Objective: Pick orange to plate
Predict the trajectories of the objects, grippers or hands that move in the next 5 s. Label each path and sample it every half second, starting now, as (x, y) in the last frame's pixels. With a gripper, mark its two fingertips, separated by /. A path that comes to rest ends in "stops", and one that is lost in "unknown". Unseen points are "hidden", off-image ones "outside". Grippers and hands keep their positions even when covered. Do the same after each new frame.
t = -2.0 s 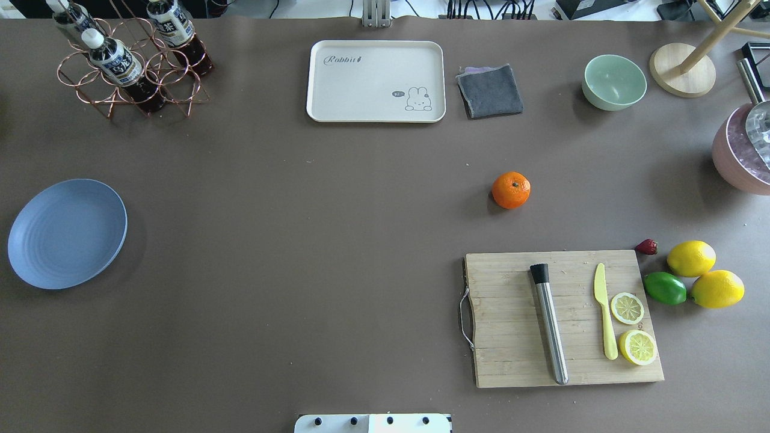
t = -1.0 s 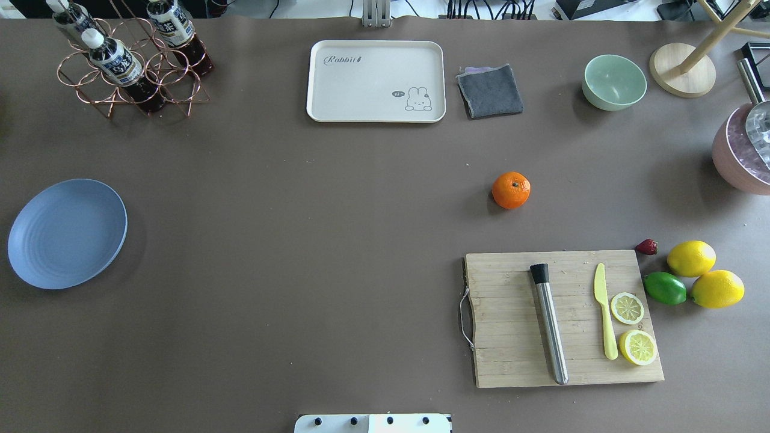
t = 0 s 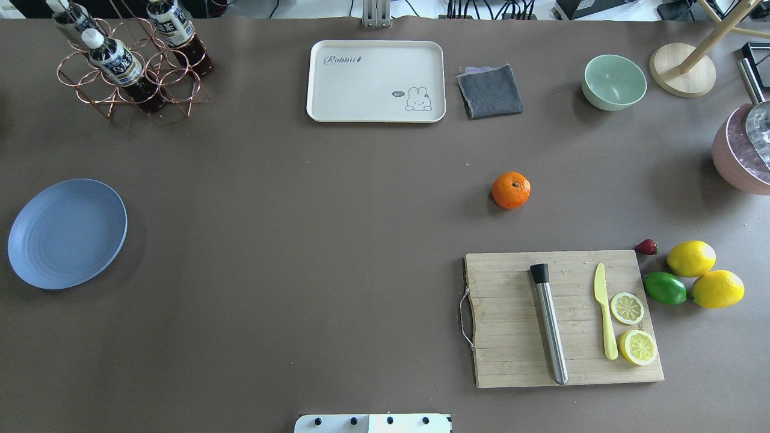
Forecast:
blue plate: (67, 233) (67, 233) (67, 233) (67, 233) (67, 233) (67, 233) (68, 233) (84, 228) (140, 199) (235, 219) (330, 239)
robot's left gripper: outside outside outside outside outside/(3, 219) outside/(23, 227) (4, 230)/(32, 232) (26, 229)/(27, 229) (84, 200)/(85, 200) (180, 215)/(181, 215) (278, 242)/(279, 242)
robot's right gripper: outside outside outside outside outside outside outside outside outside (659, 154)/(704, 149) (567, 171)/(612, 167)

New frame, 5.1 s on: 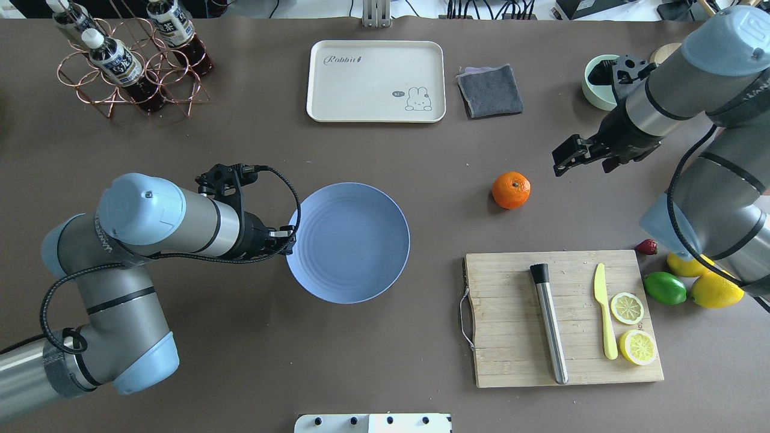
blue plate: (348, 243) (367, 265) (372, 271) stops
orange: (511, 190) (511, 190) (515, 190) (515, 190) (499, 182) (460, 193) (417, 244) (398, 278) (388, 286) stops
robot's left gripper: (287, 249)/(289, 249) (311, 273)/(313, 273) (314, 276)/(315, 275) (312, 276)/(324, 274) (292, 268)/(333, 260) (248, 229)/(291, 221) (199, 214)/(241, 211) (181, 207)/(224, 204) (179, 206)/(222, 203) (178, 206)/(220, 203) (115, 181)/(159, 181)
robot's right gripper: (556, 173)/(601, 169) (510, 184)/(552, 182) (499, 191)/(539, 188) (495, 191)/(533, 188) (477, 181)/(510, 179) (429, 196)/(465, 197) (398, 243)/(434, 242) (378, 279)/(414, 279) (368, 285)/(404, 285) (362, 275)/(408, 275) (452, 210)/(498, 210)

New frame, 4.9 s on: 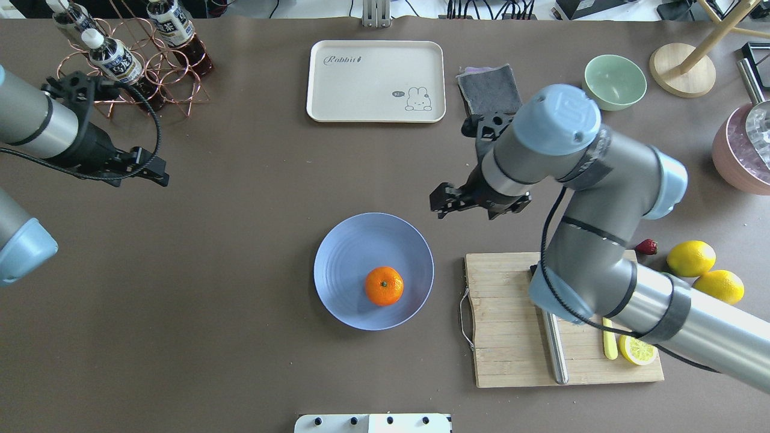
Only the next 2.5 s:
robot's left gripper: (126, 184)/(170, 184) outside/(21, 171) outside outside outside outside
robot's right gripper: (437, 218)/(483, 218) (628, 176)/(669, 166) outside outside outside outside

